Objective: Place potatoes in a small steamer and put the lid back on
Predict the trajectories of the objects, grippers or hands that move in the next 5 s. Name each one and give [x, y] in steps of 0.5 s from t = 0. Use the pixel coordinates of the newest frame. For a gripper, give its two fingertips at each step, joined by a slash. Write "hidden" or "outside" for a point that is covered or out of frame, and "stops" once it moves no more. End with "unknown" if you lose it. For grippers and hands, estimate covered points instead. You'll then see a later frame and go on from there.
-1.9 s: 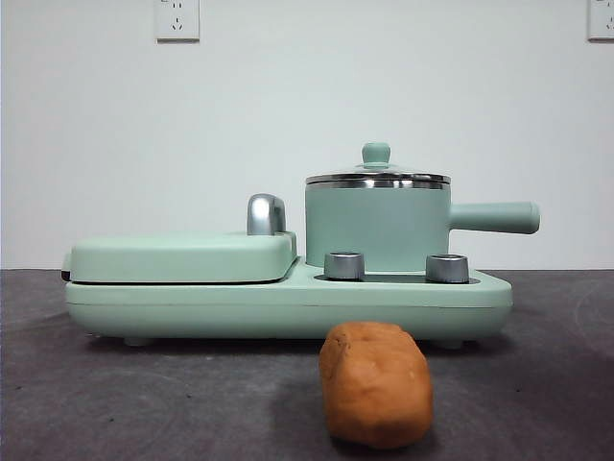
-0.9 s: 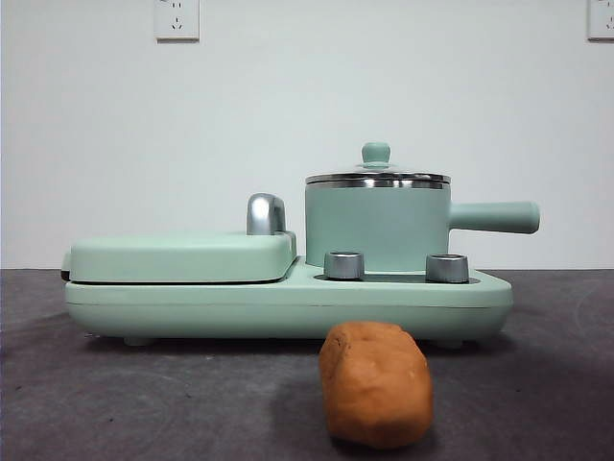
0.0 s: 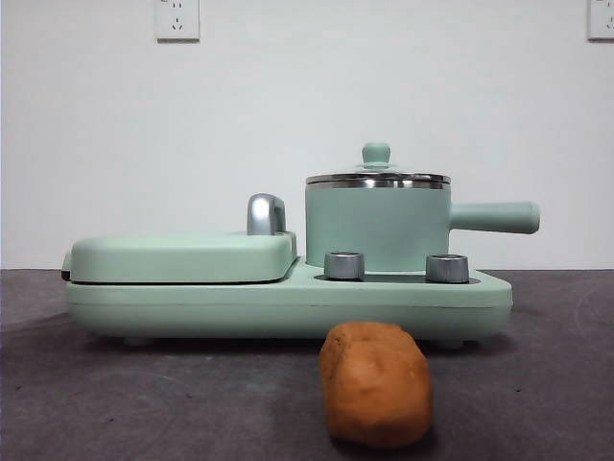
glass lid with green knob: [377, 170] [377, 170] [377, 170] [377, 170] [377, 170] [377, 170] [377, 170] [377, 170] [377, 170] [377, 170] [366, 154]
left gripper: outside outside outside [134, 23]/[182, 0] [221, 48]/[274, 0] [287, 89]/[346, 46] [334, 126]/[394, 104] [350, 152]/[409, 139] [358, 165]/[407, 157] [363, 164]/[398, 161] [354, 145]/[385, 142]

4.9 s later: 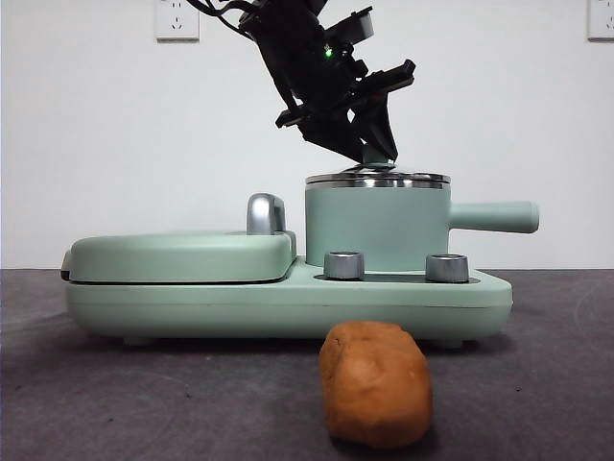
glass lid with green knob: [377, 170] [321, 93] [258, 86] [202, 81] [197, 84] [193, 85] [184, 85] [180, 85] stops
orange-brown potato: [376, 385] [376, 385] [376, 385] [376, 385] [376, 385] [377, 376] [366, 195] [373, 113] [382, 164] hidden hidden
left gripper: [366, 164]/[395, 160] [311, 73]/[342, 71] [251, 65]/[281, 65] [198, 60]/[229, 62] [194, 62]/[224, 64] [190, 63]/[220, 65] [181, 65]/[211, 67] [178, 65]/[207, 67] stops
right gripper: outside outside outside [336, 230]/[476, 280] [288, 365]/[433, 388] [324, 392]/[431, 373] [324, 208]/[406, 200] [343, 124]/[403, 119] [361, 173]/[401, 164] [357, 211]/[398, 206] [341, 173]/[400, 181]

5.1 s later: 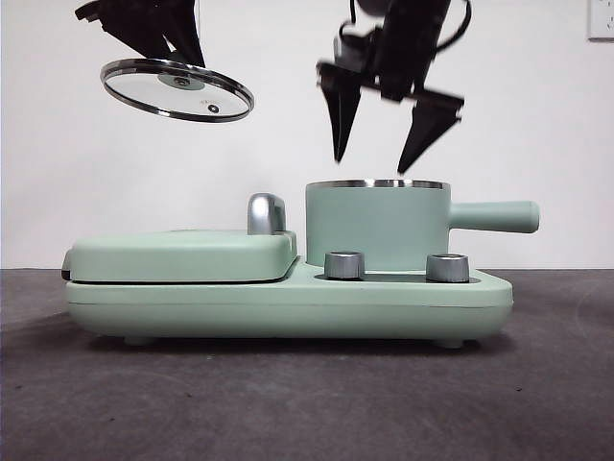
glass lid with green knob: [178, 88] [176, 91] [212, 85] [278, 61] [334, 87] [362, 131] [372, 143] [374, 158] [373, 168] stops
left gripper: [176, 67]/[205, 69] [174, 69]/[204, 71] [209, 60]/[239, 61] [272, 36]/[302, 36] [325, 69]/[356, 65] [352, 115]/[382, 112] [362, 127]/[391, 125] [365, 145]/[393, 142] [364, 158]/[392, 156] [363, 158]/[391, 156] [359, 157]/[389, 155]
right gripper: [338, 162]/[400, 174] [361, 92]/[427, 104] [447, 36]/[522, 63] outside outside outside outside outside outside outside outside

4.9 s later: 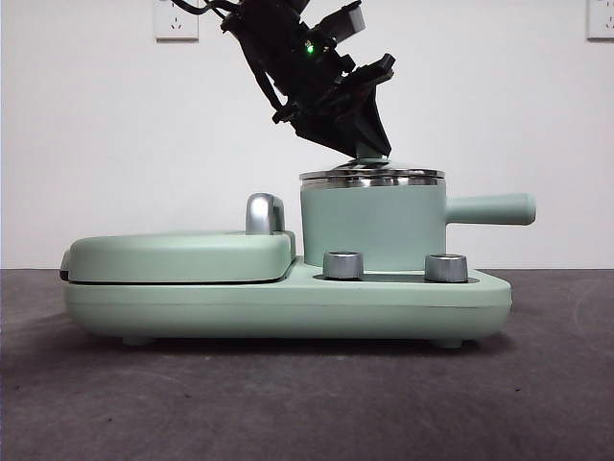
left gripper: [360, 158]/[390, 156] [357, 157]/[386, 155] [361, 156]/[390, 153] [369, 150]/[397, 144] [369, 157]/[397, 150] [365, 162]/[411, 149] [295, 99]/[353, 55] outside outside outside outside

